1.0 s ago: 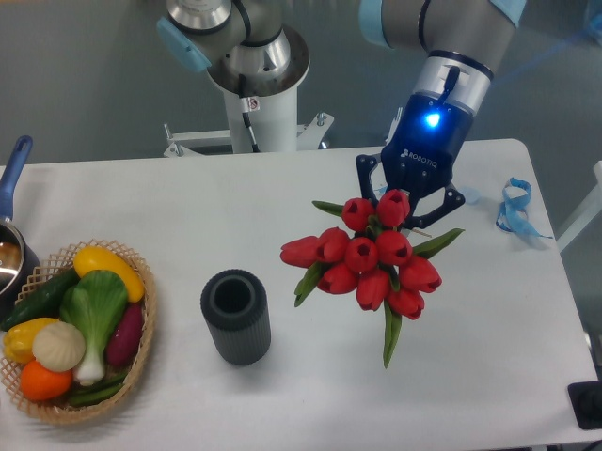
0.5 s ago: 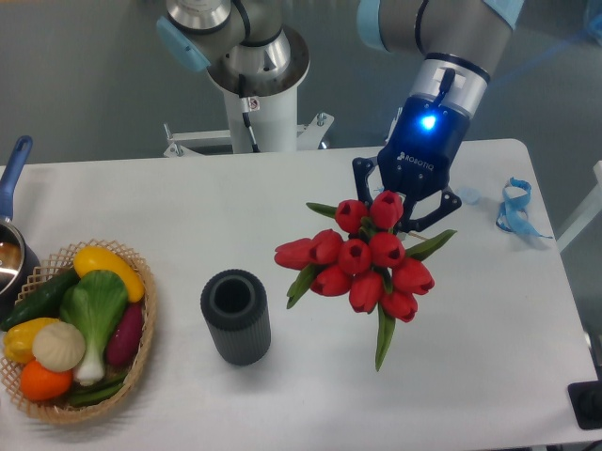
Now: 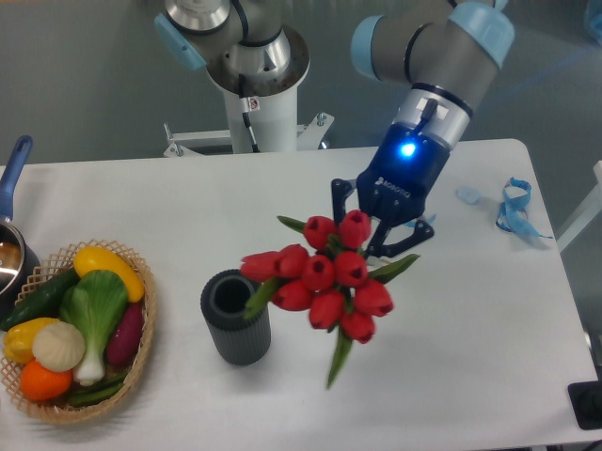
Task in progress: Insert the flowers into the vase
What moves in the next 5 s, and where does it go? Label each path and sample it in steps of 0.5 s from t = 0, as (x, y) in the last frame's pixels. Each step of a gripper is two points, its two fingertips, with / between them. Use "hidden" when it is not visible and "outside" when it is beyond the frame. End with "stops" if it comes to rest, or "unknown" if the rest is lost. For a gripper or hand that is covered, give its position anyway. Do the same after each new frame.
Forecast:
red tulip bouquet: (328, 280) (251, 228) (206, 202) (183, 214) (188, 244) (202, 268) (206, 282) (207, 295) (210, 303) stops
gripper: (353, 282)/(339, 274) (282, 258)/(270, 247) (219, 237)/(209, 225) (197, 255)/(189, 242) (205, 272)/(196, 260) (216, 292)/(208, 279) (220, 300)/(212, 287) (228, 309)/(211, 284) (244, 315)/(212, 269) (279, 300)/(240, 257) (455, 212)/(395, 197)

